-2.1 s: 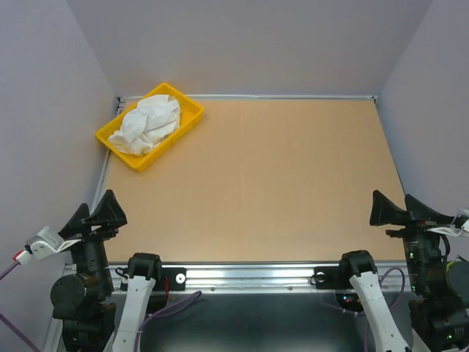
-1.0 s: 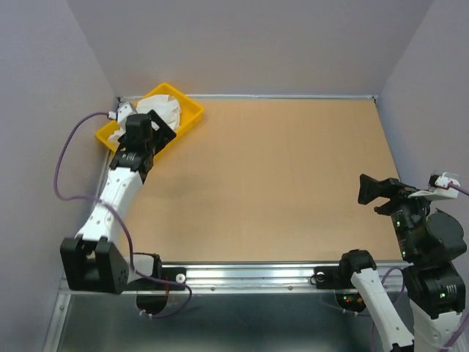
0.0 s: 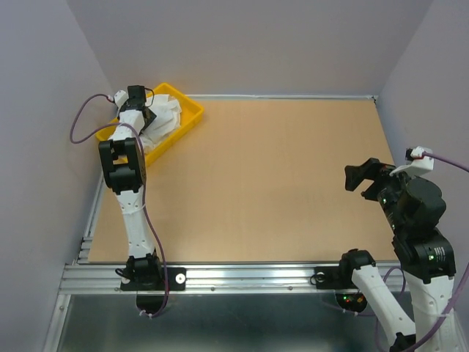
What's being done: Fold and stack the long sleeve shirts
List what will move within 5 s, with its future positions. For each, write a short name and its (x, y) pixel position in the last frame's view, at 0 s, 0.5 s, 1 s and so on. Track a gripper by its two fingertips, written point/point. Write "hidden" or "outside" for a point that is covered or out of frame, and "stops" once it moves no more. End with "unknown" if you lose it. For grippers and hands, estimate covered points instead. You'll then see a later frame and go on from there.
white long sleeve shirt: (149, 124) (152, 116) (234, 102) (267, 150) stops
robot's left gripper: (140, 132)/(149, 122) (145, 101)/(147, 99) (217, 25)/(220, 25) (214, 146)/(235, 142) (207, 168)/(227, 160) (210, 163)/(228, 153) (213, 163)/(229, 154) stops
robot's right gripper: (349, 164)/(377, 170) (344, 165)/(371, 169) (345, 174)/(373, 173) (336, 185)/(362, 178) (309, 171)/(329, 174) (286, 178)/(299, 177) (273, 175)/(285, 172) (271, 179)/(284, 175) (288, 170)/(302, 175) (290, 180)/(298, 187) (289, 178)/(294, 183)

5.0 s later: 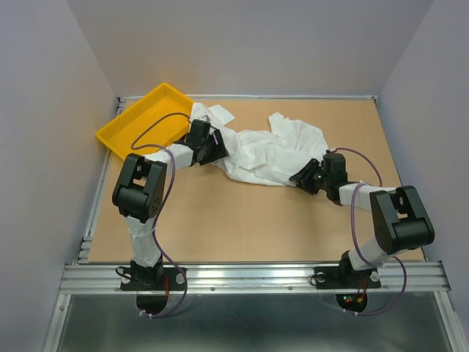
white long sleeve shirt: (267, 150) (265, 148) (259, 153) (253, 158) (253, 160) (253, 160) (253, 160) (253, 160) (253, 159) (252, 161) (249, 164)
robot's left gripper: (214, 159)/(228, 154) (218, 153)/(231, 149) (239, 92)/(250, 88) (205, 129)/(223, 121) (200, 185)/(218, 178) (213, 194)/(228, 189) (209, 192)/(223, 190) (212, 193)/(224, 192) (222, 189)/(228, 190) (214, 192)/(214, 192) (202, 192)/(202, 192)
robot's right gripper: (289, 178)/(294, 183) (291, 169)/(291, 169) (285, 113)/(285, 113) (251, 199)/(259, 197) (290, 161)/(304, 164) (288, 163)/(302, 167) (288, 164)/(301, 168) (286, 164)/(299, 168) (286, 165)/(299, 169) (291, 162)/(304, 167) (302, 150)/(316, 159)

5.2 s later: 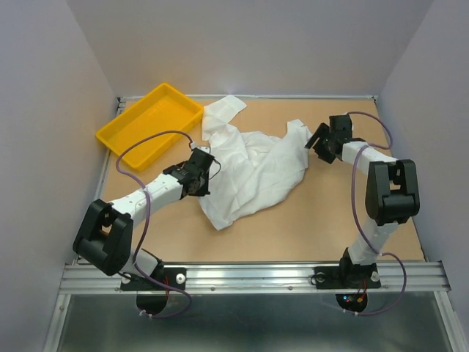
white long sleeve shirt: (248, 165) (245, 164) (246, 164) (249, 165) (240, 171) (239, 172) (239, 170) (241, 169) (253, 178) (256, 183) (256, 186)
robot's left gripper: (201, 191)/(201, 191) (196, 187)/(196, 187) (203, 121)/(203, 121) (171, 183)/(171, 183) (155, 174)/(177, 168) (180, 179)/(196, 173) (189, 185)/(201, 179) (190, 183)/(202, 176) (191, 184)/(203, 177) (190, 189)/(203, 185) (176, 190)/(191, 186)
robot's right gripper: (305, 147)/(317, 156) (302, 152)/(302, 152) (350, 93)/(350, 93) (332, 159)/(341, 162) (317, 157)/(330, 164) (302, 142)/(312, 148) (291, 137)/(300, 142) (297, 139)/(297, 139) (339, 163)/(339, 163) (356, 193)/(356, 193) (343, 172)/(355, 180)

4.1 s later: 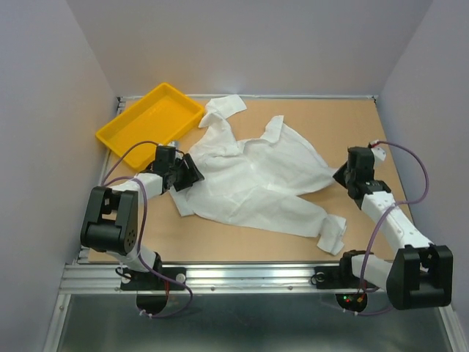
white long sleeve shirt: (256, 180) (256, 183) (256, 187) (256, 191) (256, 190) (267, 185) (277, 179) (281, 176) (281, 176) (275, 187) (270, 197)
robot's left gripper: (192, 185)/(203, 178) (189, 190)/(202, 186) (176, 189)/(190, 184) (179, 190)/(193, 185) (183, 190)/(196, 185) (185, 187)/(198, 182) (189, 166)/(207, 161) (192, 160)/(210, 155) (177, 179)/(197, 172) (176, 173)/(196, 165) (187, 159)/(206, 153)
robot's right gripper: (341, 174)/(341, 174) (358, 194)/(358, 194) (334, 158)/(346, 164) (289, 137)/(298, 142) (279, 132)/(282, 134) (310, 116)/(310, 116) (343, 106)/(344, 107) (337, 111)/(351, 120) (261, 178)/(275, 176) (250, 210)/(263, 203) (265, 236)/(277, 229)

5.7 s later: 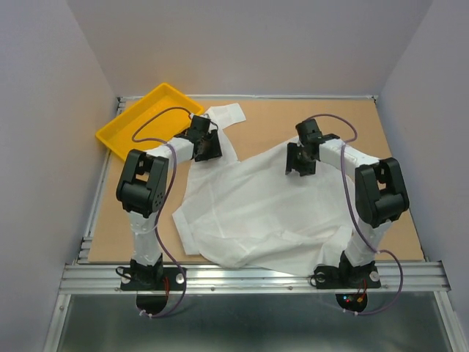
white long sleeve shirt: (268, 202) (271, 198) (271, 198) (272, 197) (278, 189) (285, 181) (285, 181) (284, 180) (284, 179) (284, 179) (287, 166)
robot's left gripper: (207, 158)/(220, 155) (202, 149)/(214, 145) (205, 150)/(226, 147) (198, 191)/(216, 188) (204, 169)/(222, 167) (210, 142)/(230, 143) (201, 169)/(222, 168) (202, 169)/(222, 166) (202, 169)/(222, 166) (205, 166)/(224, 163) (211, 144)/(230, 142)
robot's right gripper: (288, 173)/(301, 175) (298, 183)/(310, 188) (302, 165)/(316, 168) (303, 158)/(311, 160) (321, 146)/(327, 150) (337, 139)/(345, 145) (333, 177)/(342, 184) (350, 188)/(357, 196) (348, 178)/(356, 186) (328, 178)/(337, 184) (325, 156)/(335, 163)

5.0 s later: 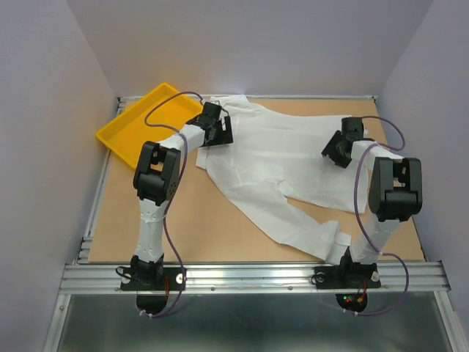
white long sleeve shirt: (287, 166) (287, 166) (287, 166) (284, 169) (279, 171) (278, 172) (278, 172) (279, 165) stops
robot's left gripper: (211, 144)/(230, 142) (197, 130)/(220, 127) (189, 155)/(212, 152) (186, 162)/(209, 158) (179, 169)/(201, 163) (198, 175)/(219, 171) (206, 180)/(226, 178) (205, 180)/(225, 178) (197, 188)/(216, 184) (206, 206)/(223, 202) (214, 205)/(224, 204)
robot's right gripper: (325, 156)/(335, 163) (279, 177)/(293, 175) (261, 226)/(273, 220) (234, 249)/(243, 241) (231, 268)/(239, 257) (272, 180)/(286, 181) (327, 176)/(338, 183) (332, 161)/(343, 169) (360, 164)/(372, 179) (364, 185)/(374, 200) (363, 189)/(373, 204)

